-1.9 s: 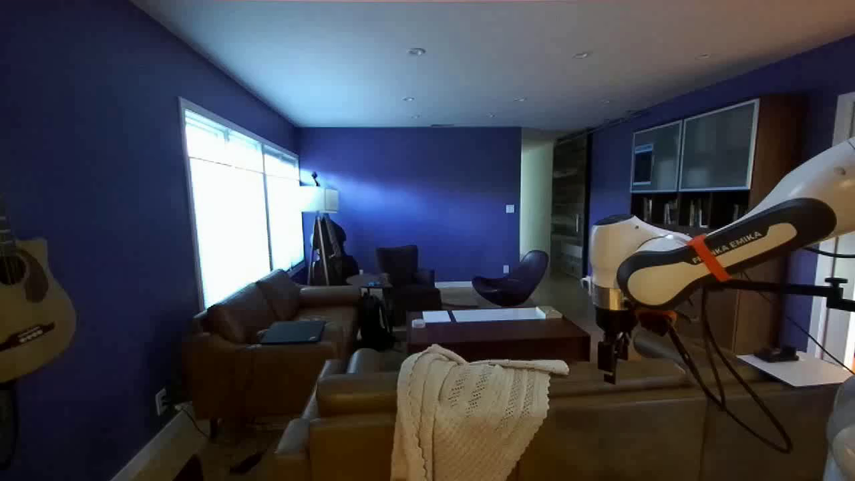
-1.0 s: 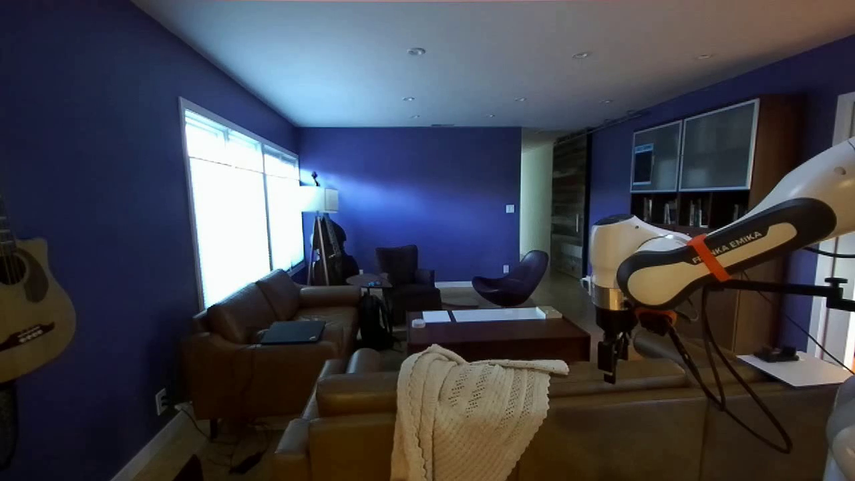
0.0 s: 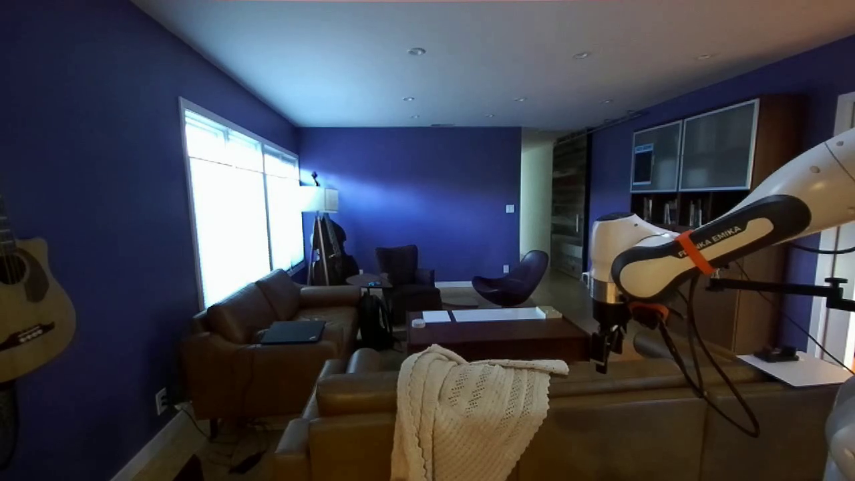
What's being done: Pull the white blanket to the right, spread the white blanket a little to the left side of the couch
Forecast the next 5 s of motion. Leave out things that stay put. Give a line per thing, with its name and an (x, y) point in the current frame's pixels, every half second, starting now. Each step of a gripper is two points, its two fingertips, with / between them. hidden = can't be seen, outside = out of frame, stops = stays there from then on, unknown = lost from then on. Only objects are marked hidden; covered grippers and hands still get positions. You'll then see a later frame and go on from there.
gripper: (616, 352)/(601, 370) (600, 342)/(585, 358) (590, 340)/(575, 353) (575, 348)/(558, 354) (570, 373)/(551, 375) (570, 382)/(550, 384) (569, 384)/(549, 385) (561, 389)/(541, 388) (556, 392)/(536, 389) (545, 395)/(527, 389) (539, 393)/(531, 390)

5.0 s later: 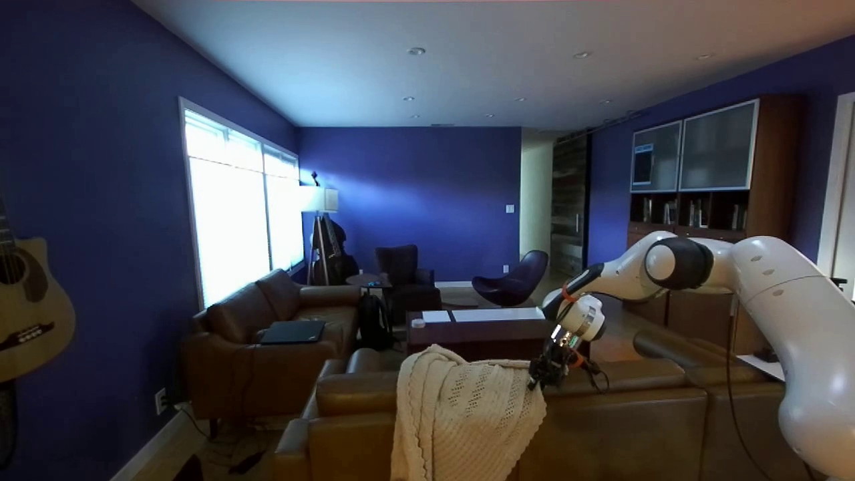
white knitted blanket: (468, 413) (470, 413) (483, 411) (501, 410) (513, 410) (521, 411) stops
gripper: (539, 393)/(531, 390) (544, 385)/(543, 385) (563, 367)/(562, 366) (583, 361)/(582, 362) (595, 362)/(593, 362) (604, 362)/(602, 362) (611, 363)/(608, 364) (599, 356)/(586, 361) (562, 354)/(542, 356) (549, 361)/(528, 362) (548, 361)/(528, 362)

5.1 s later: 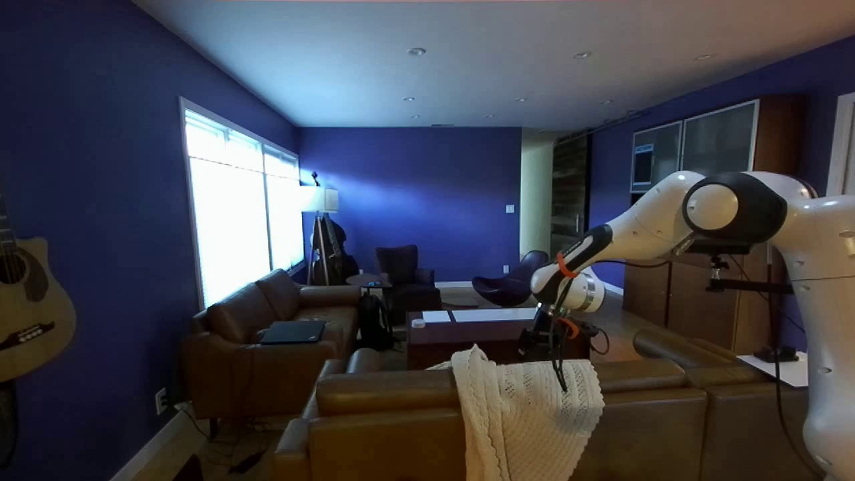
white knitted blanket: (525, 414) (525, 414) (525, 414) (525, 414) (525, 414) (525, 414) (525, 414) (525, 414) (523, 414) (513, 415) (501, 416)
gripper: (543, 359)/(522, 361) (511, 354)/(488, 354) (497, 349)/(472, 347) (481, 353)/(456, 351) (470, 360)/(448, 358) (468, 362)/(451, 361) (471, 362)/(453, 361) (469, 364)/(456, 364) (457, 361)/(456, 361) (428, 348)/(427, 348) (401, 358)/(400, 359)

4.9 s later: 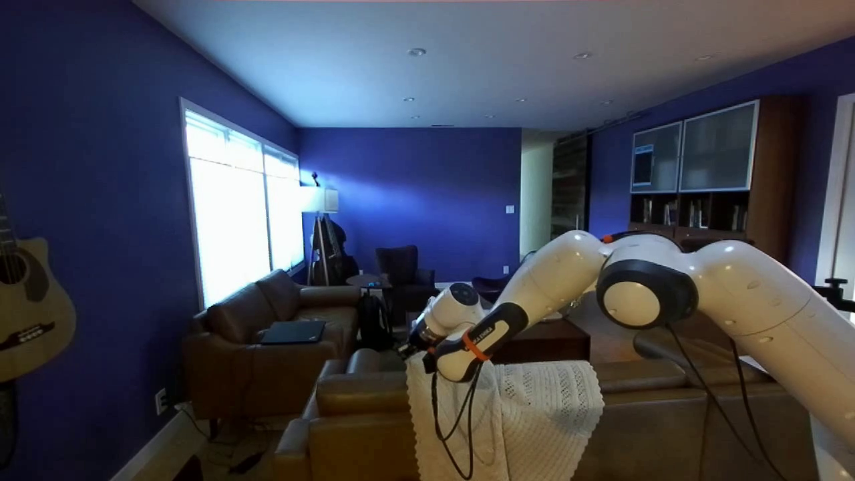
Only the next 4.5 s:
white knitted blanket: (501, 416) (501, 416) (498, 417) (484, 420) stops
gripper: (404, 356)/(403, 356) (402, 357)/(402, 358) (399, 359)/(398, 360) (359, 369)/(359, 370) (340, 376)/(337, 382) (354, 361)/(342, 380) (414, 362)/(396, 382) (468, 375)/(446, 390) (488, 373)/(465, 386) unknown

